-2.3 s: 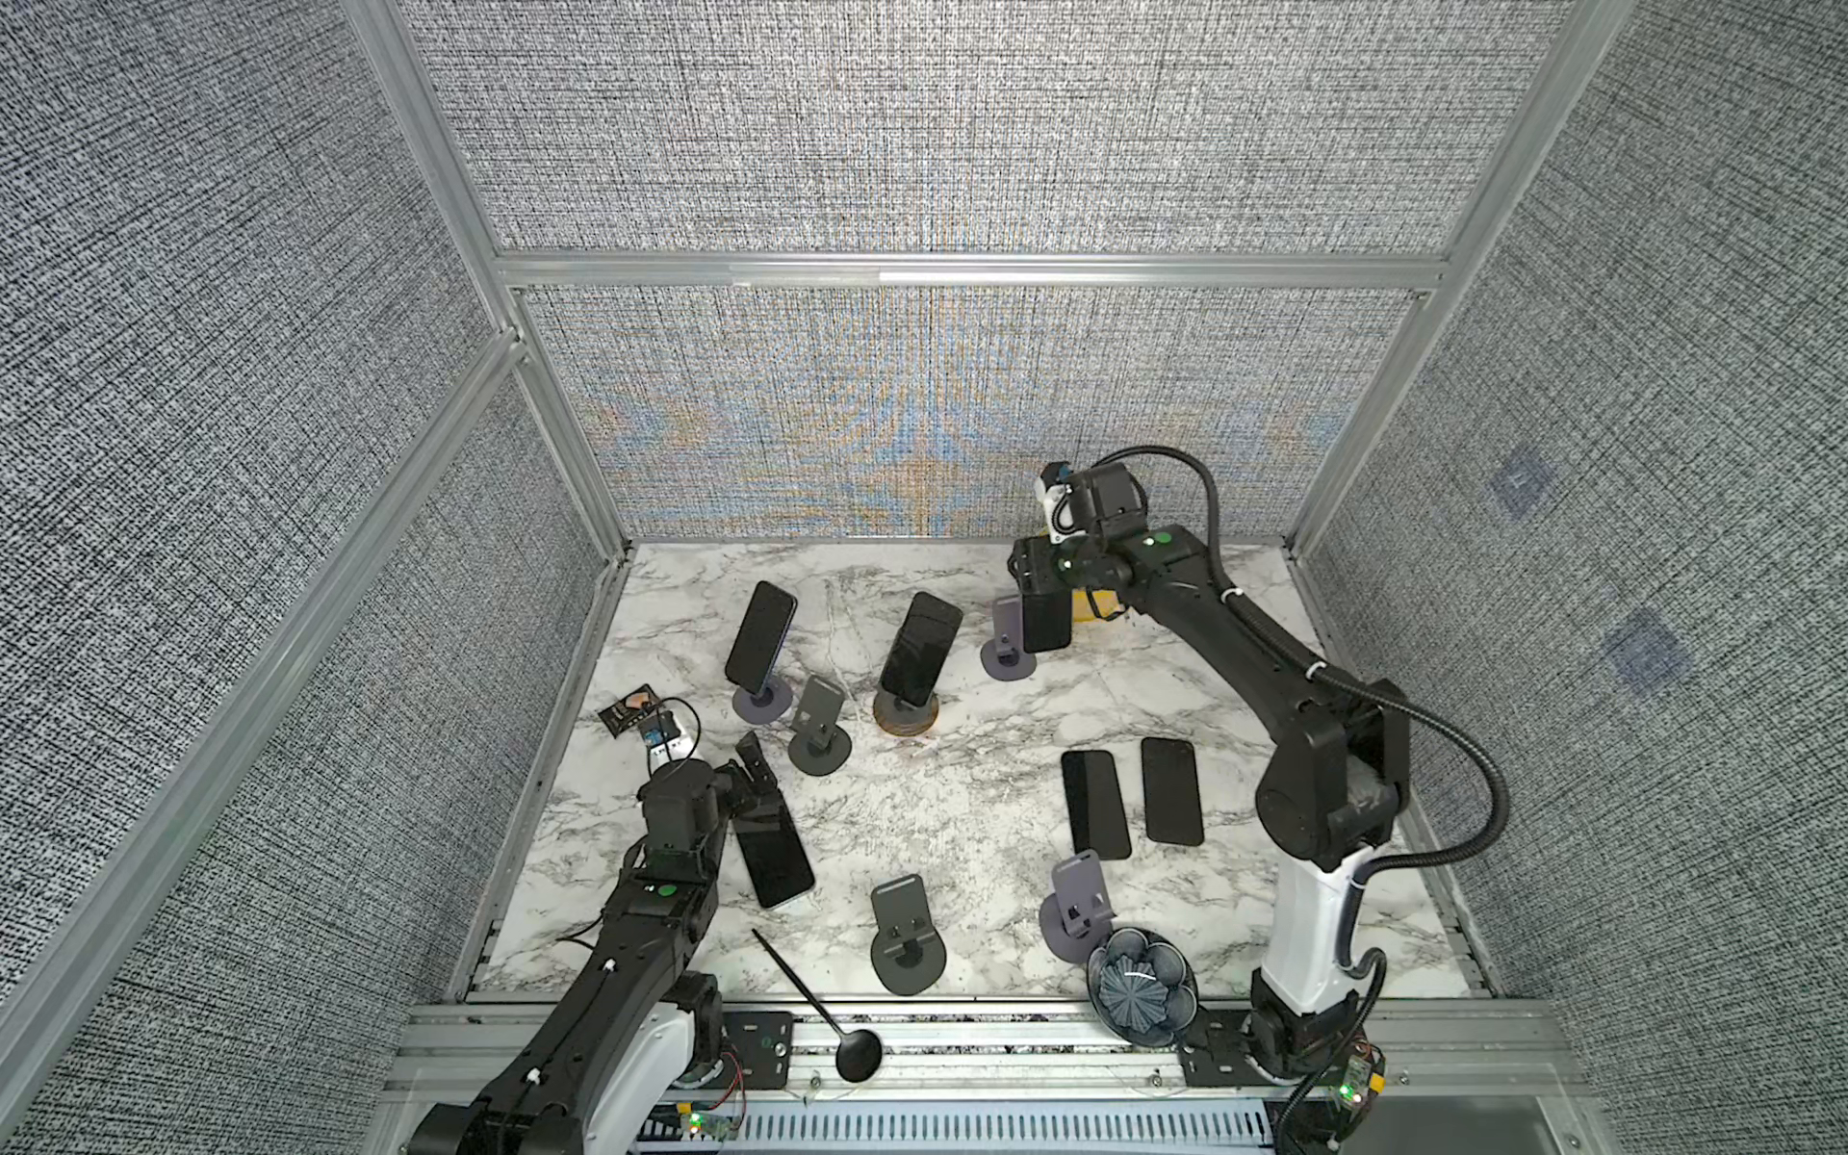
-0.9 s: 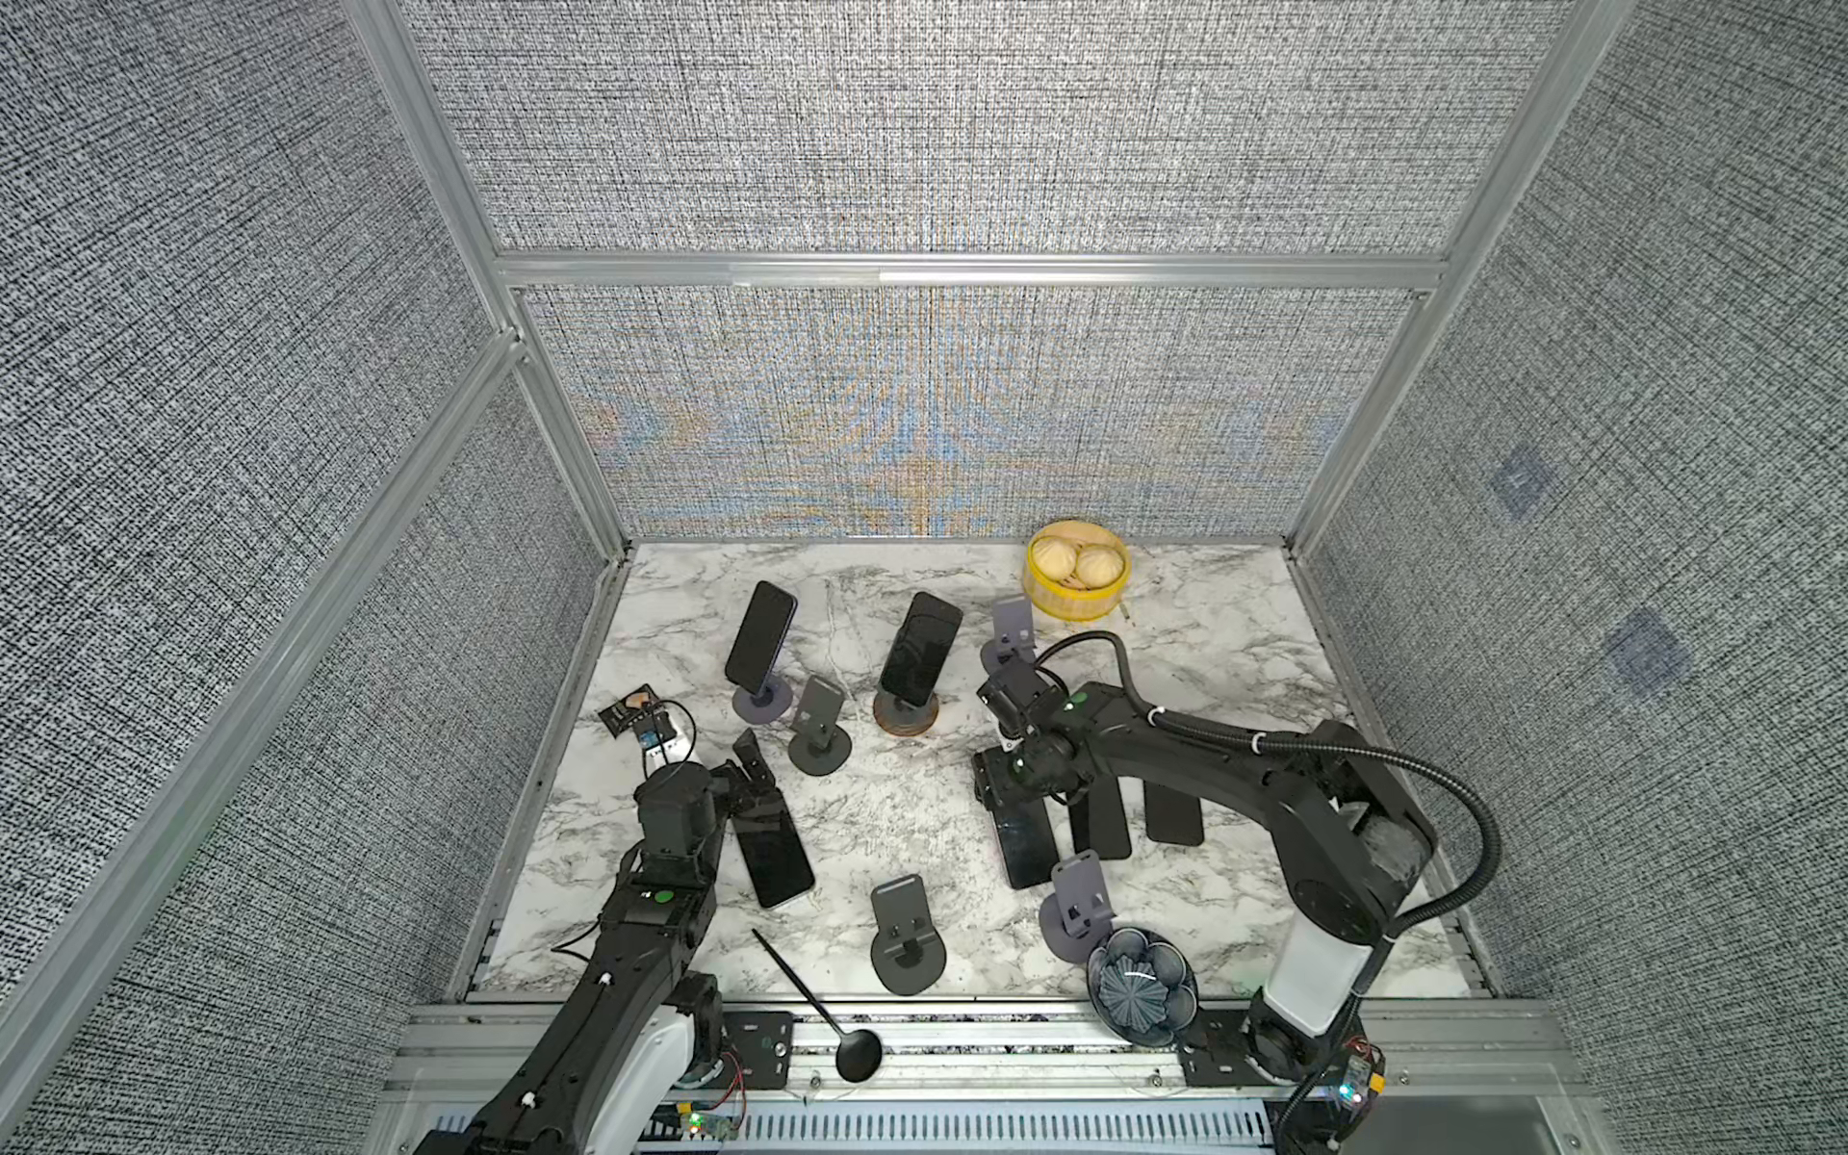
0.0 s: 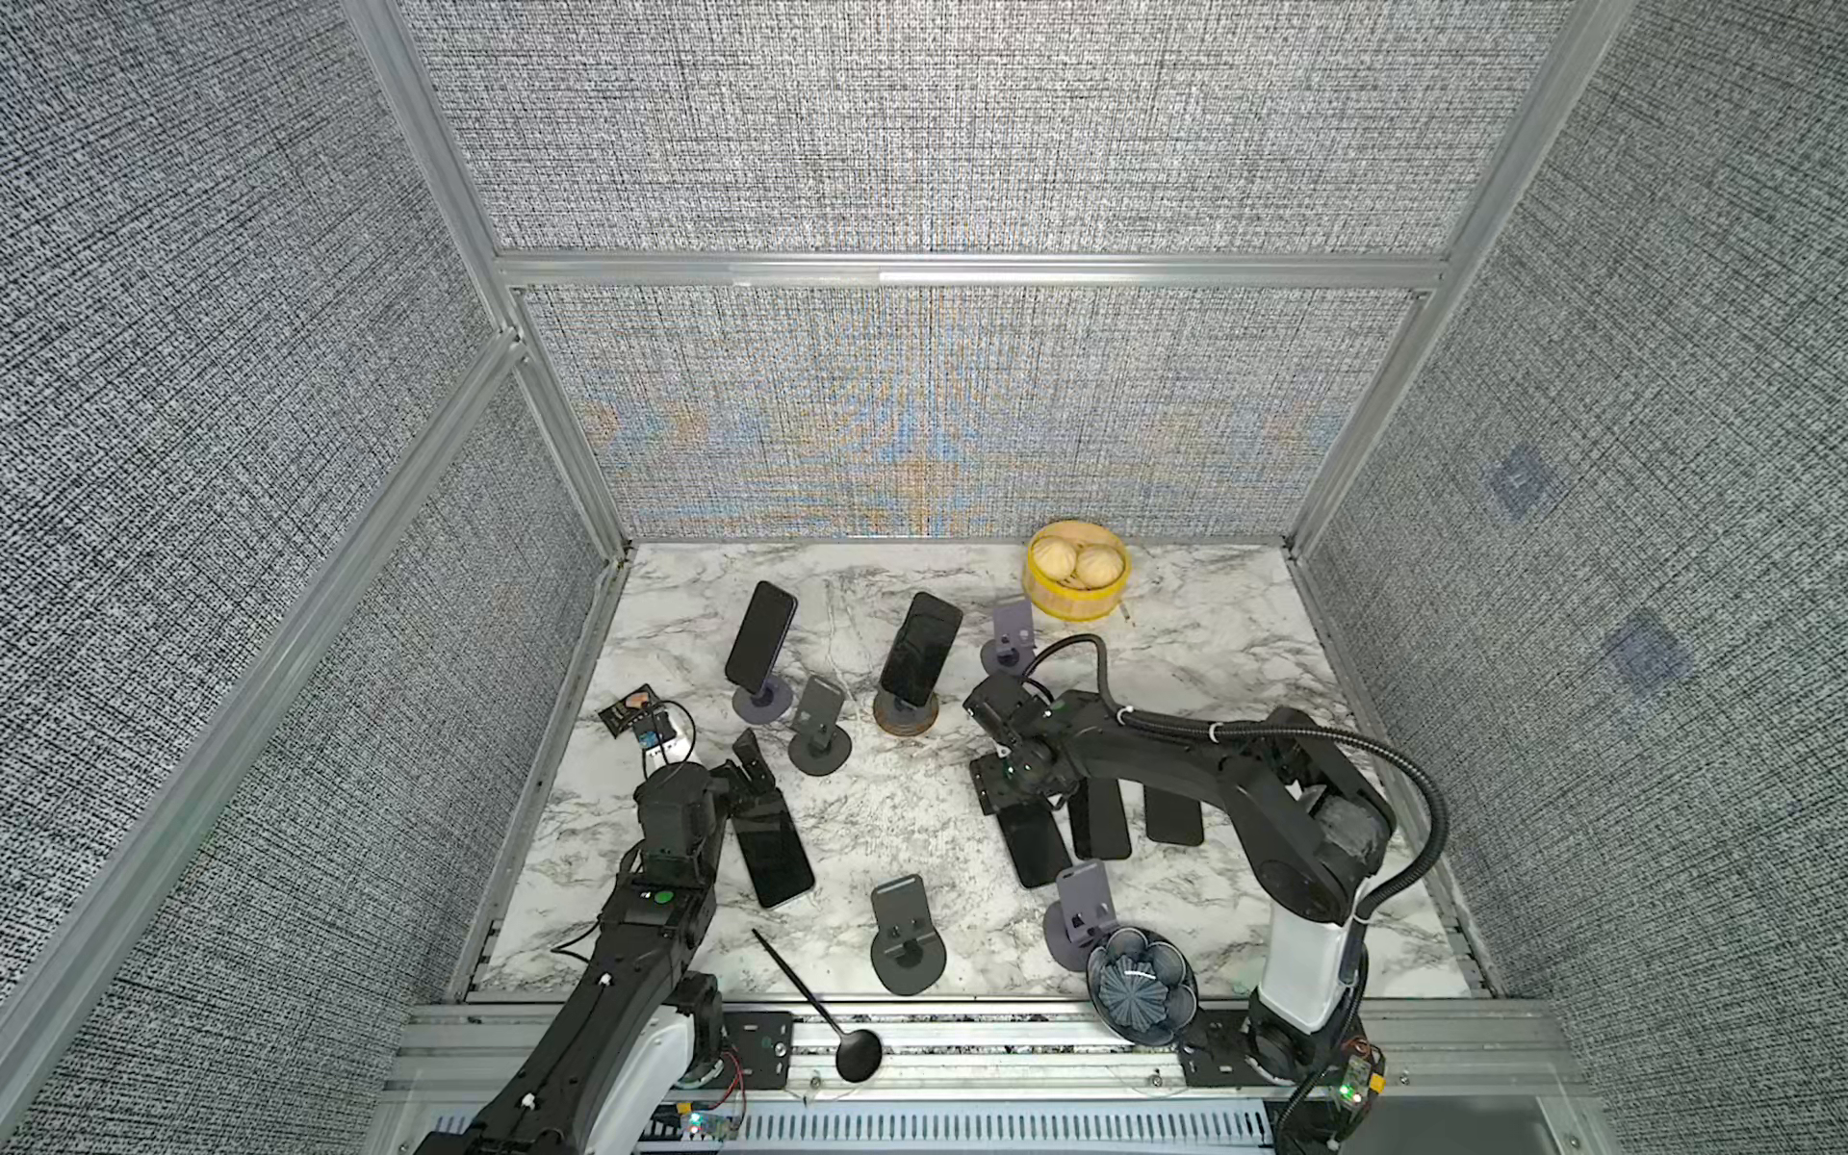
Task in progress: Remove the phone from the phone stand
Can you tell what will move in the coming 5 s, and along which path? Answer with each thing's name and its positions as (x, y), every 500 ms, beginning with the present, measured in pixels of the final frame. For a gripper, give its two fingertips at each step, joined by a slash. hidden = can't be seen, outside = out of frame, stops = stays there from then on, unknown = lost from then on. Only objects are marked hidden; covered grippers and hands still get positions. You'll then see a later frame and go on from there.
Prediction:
robot's left gripper: (680, 763)/(749, 734) (681, 766)/(751, 737) (683, 765)/(753, 737) (681, 728)/(750, 700) (735, 633)/(804, 617) (831, 587)/(897, 602) (898, 574)/(952, 605) (912, 590)/(961, 622) stops
robot's right gripper: (987, 801)/(1037, 786) (983, 795)/(1034, 780) (972, 727)/(1028, 712) (1033, 689)/(1095, 674) (1081, 692)/(1150, 693) (1094, 703)/(1160, 711) stops

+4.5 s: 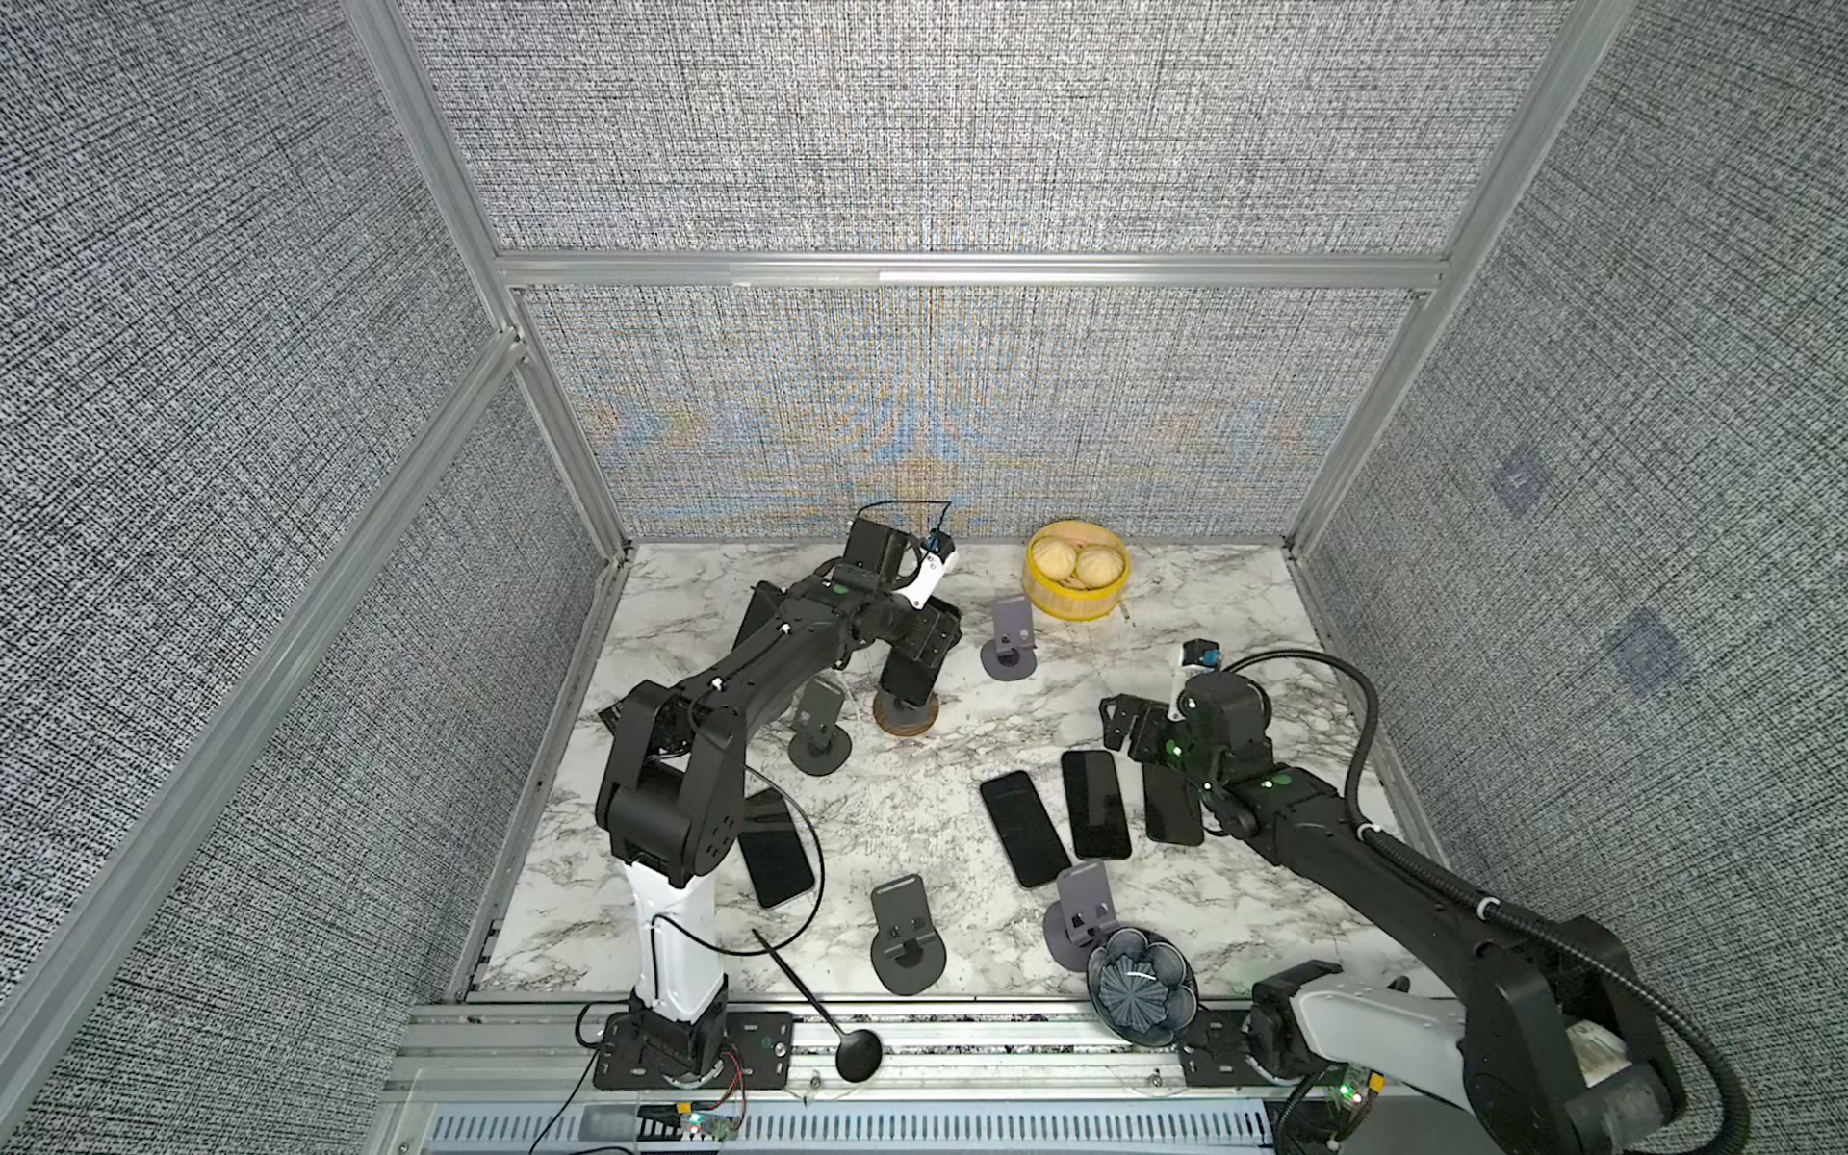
black smartphone: (921, 647) (920, 646) (919, 644) (922, 667) (927, 705) (933, 771) (939, 816) stops
robot's left gripper: (914, 608)/(959, 636) (915, 603)/(961, 632) (915, 607)/(956, 633) (906, 599)/(953, 622) (911, 657)/(962, 673) (913, 732)/(965, 736) (919, 785)/(970, 785) (919, 805)/(971, 804) stops

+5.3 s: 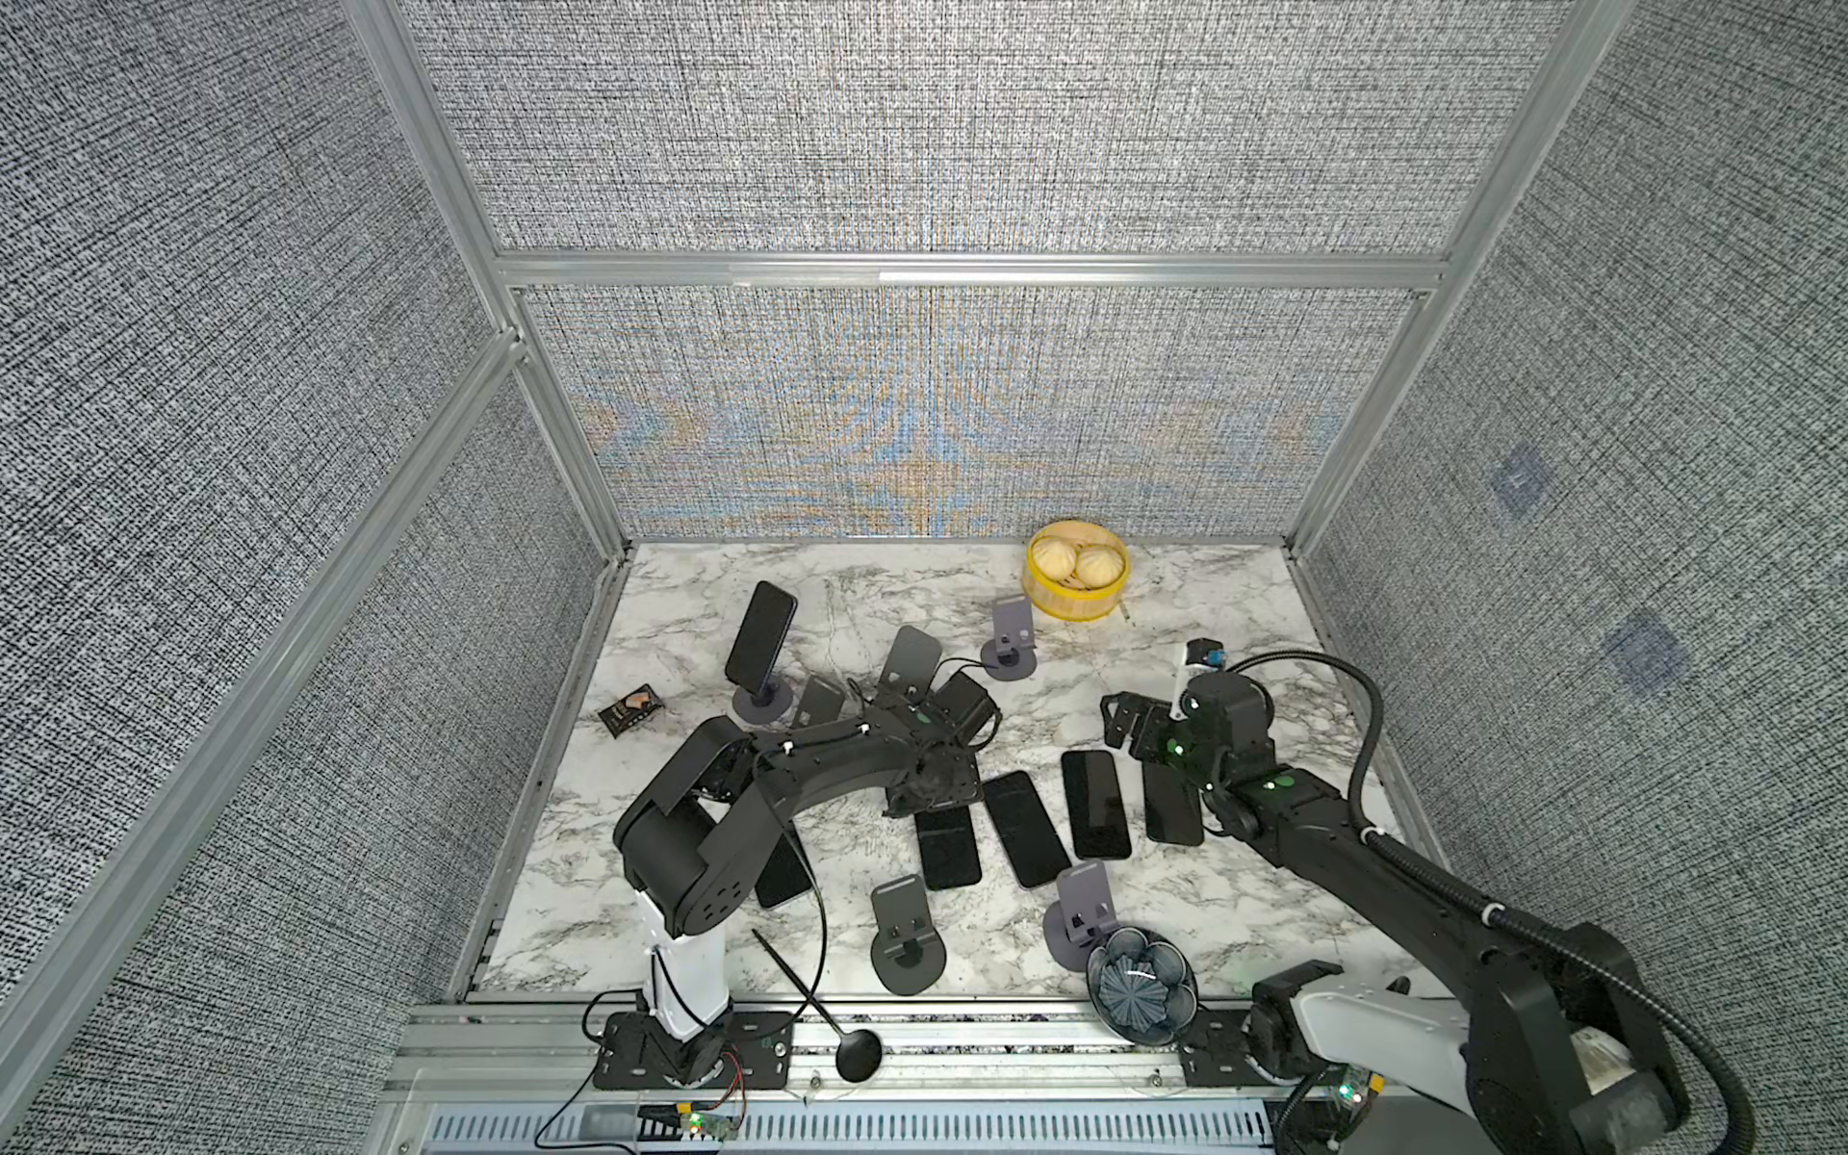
robot's left gripper: (912, 809)/(962, 799) (911, 809)/(963, 799) (910, 809)/(963, 799) (910, 808)/(965, 797) (895, 740)/(958, 735) (814, 642)/(896, 666) (769, 596)/(840, 628) (750, 559)/(813, 586) (737, 572)/(796, 591) (743, 592)/(799, 608) (757, 597)/(796, 610)

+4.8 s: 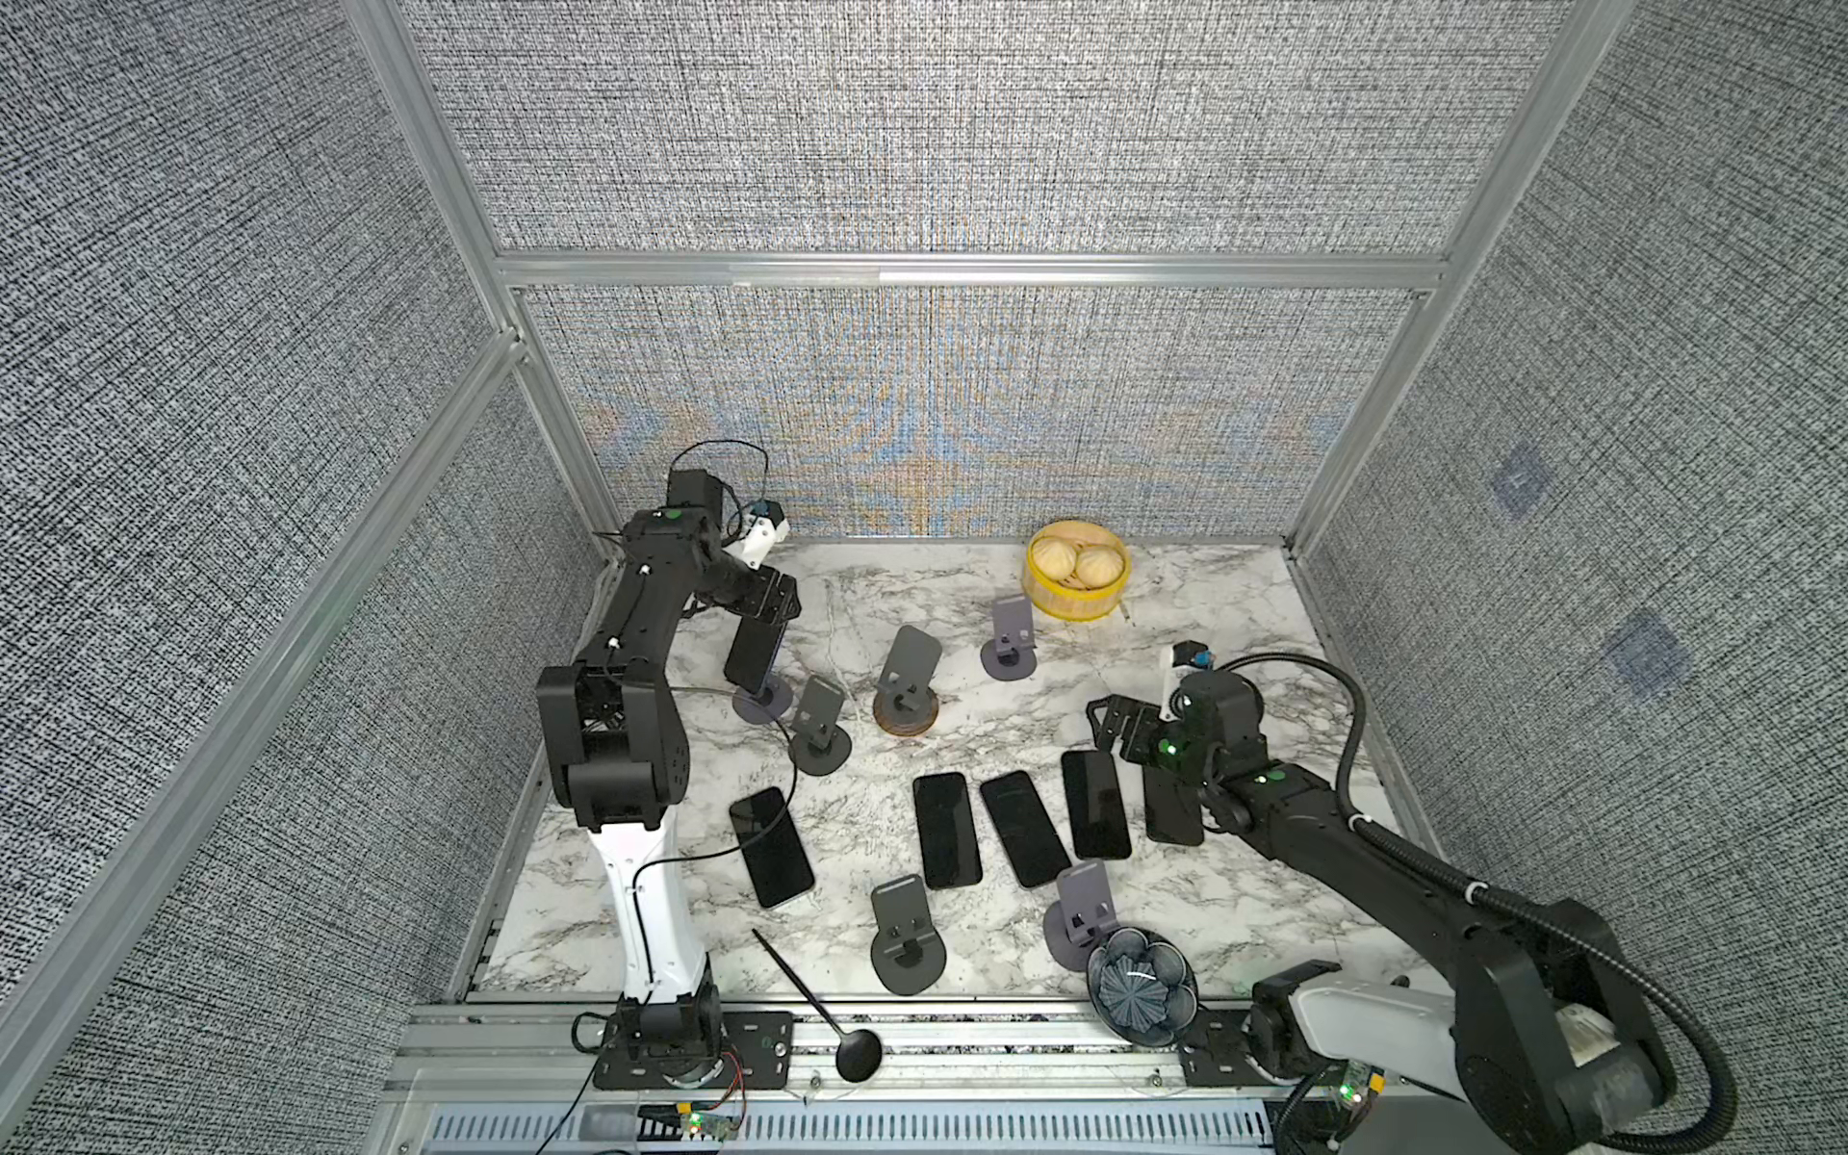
black smartphone: (759, 635) (762, 630) (744, 616) (751, 658) (788, 733) (825, 793) (844, 804) (853, 813) (855, 823) (855, 834) (855, 840)
robot's left gripper: (752, 596)/(797, 611) (757, 593)/(797, 606) (734, 577)/(780, 588) (721, 619)/(773, 615) (760, 711)/(811, 700) (799, 758)/(851, 744) (818, 771)/(871, 760) (827, 776)/(880, 768) (829, 791)/(881, 783) (830, 797)/(882, 789) (831, 806)/(883, 800)

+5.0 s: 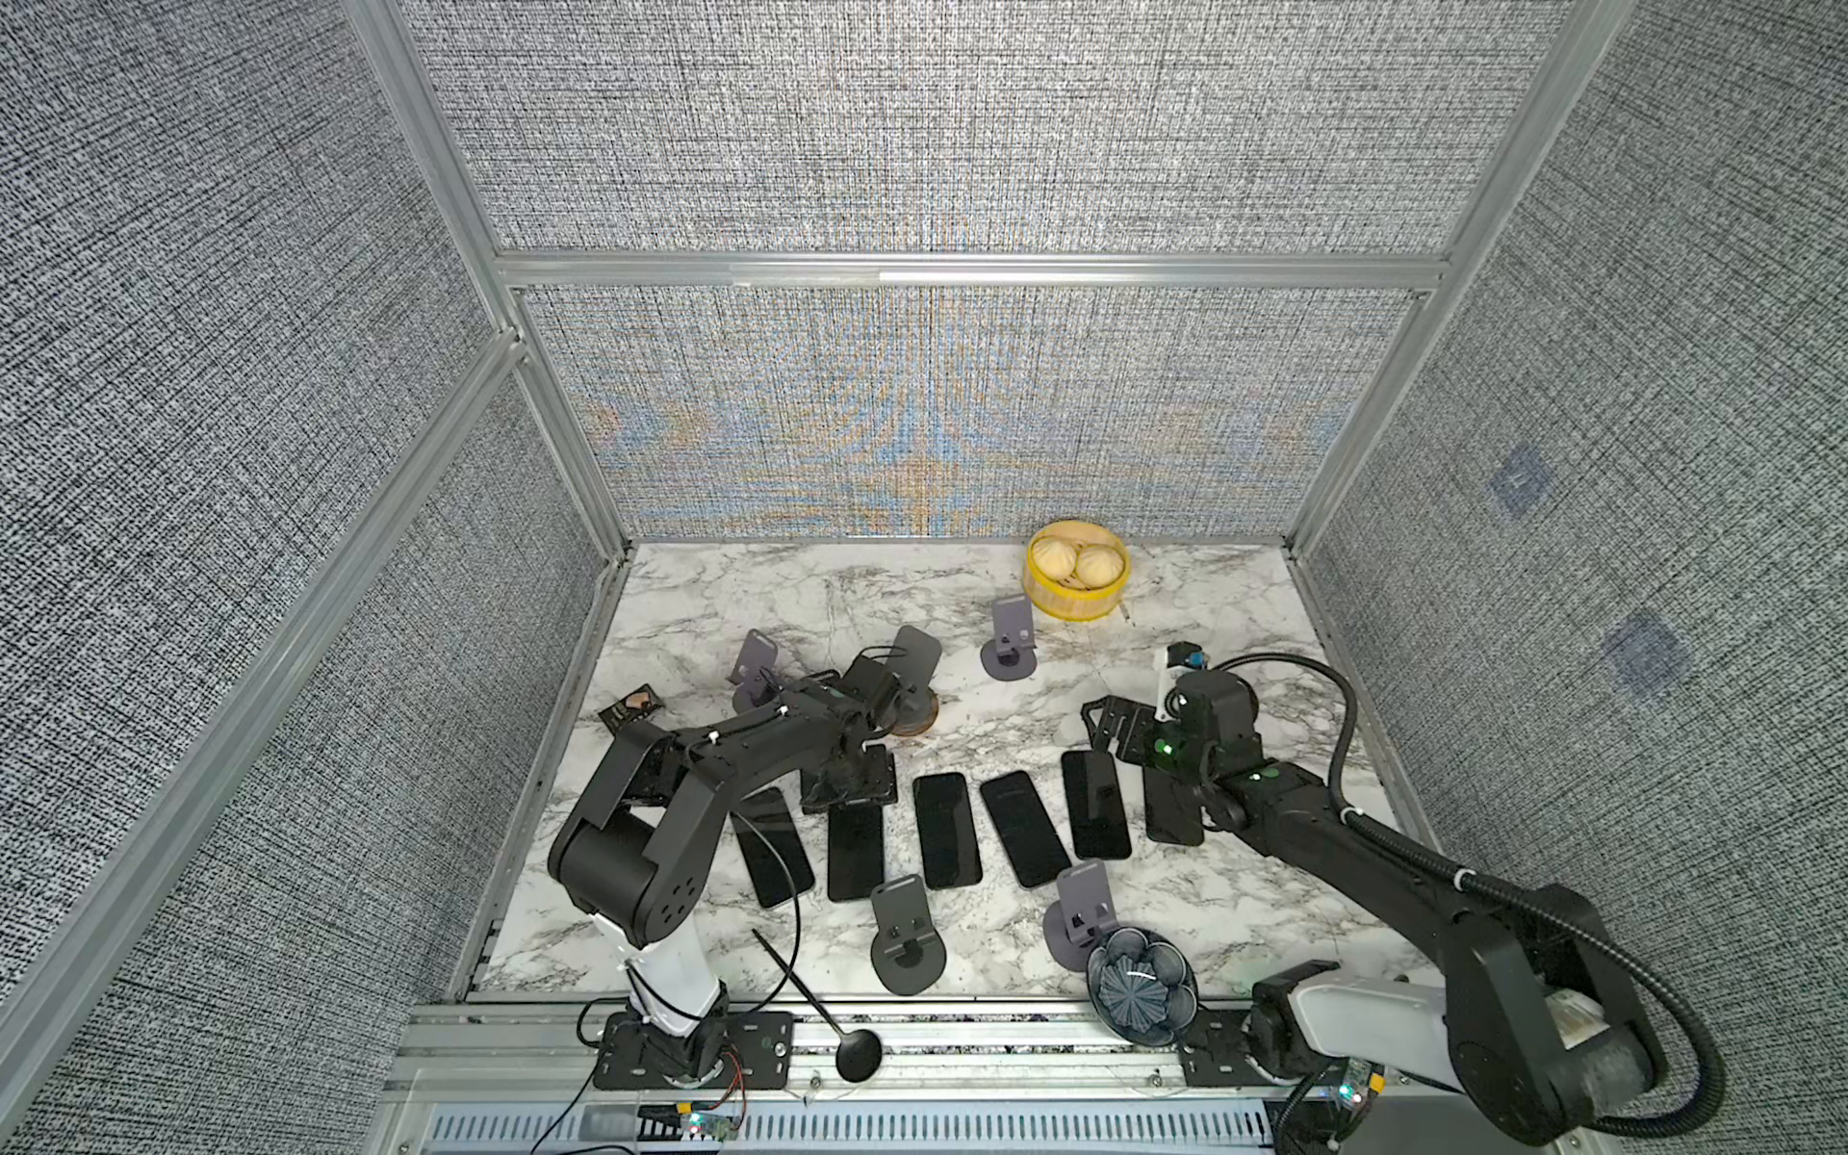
robot's left gripper: (831, 806)/(883, 800) (829, 805)/(881, 799) (829, 805)/(881, 799) (830, 805)/(882, 799) (833, 805)/(888, 800) (835, 791)/(894, 784) (793, 711)/(875, 706) (730, 672)/(811, 677) (688, 708)/(761, 716) (672, 712)/(746, 707) (673, 691)/(746, 686)
robot's right gripper: (1084, 709)/(1143, 724) (1084, 708)/(1144, 723) (1085, 707)/(1144, 721) (1087, 705)/(1147, 719) (1091, 703)/(1152, 719) (1092, 701)/(1153, 716) (1103, 693)/(1166, 704) (1148, 695)/(1229, 696) (1185, 731)/(1261, 735) (1172, 703)/(1242, 706) (1160, 695)/(1230, 694)

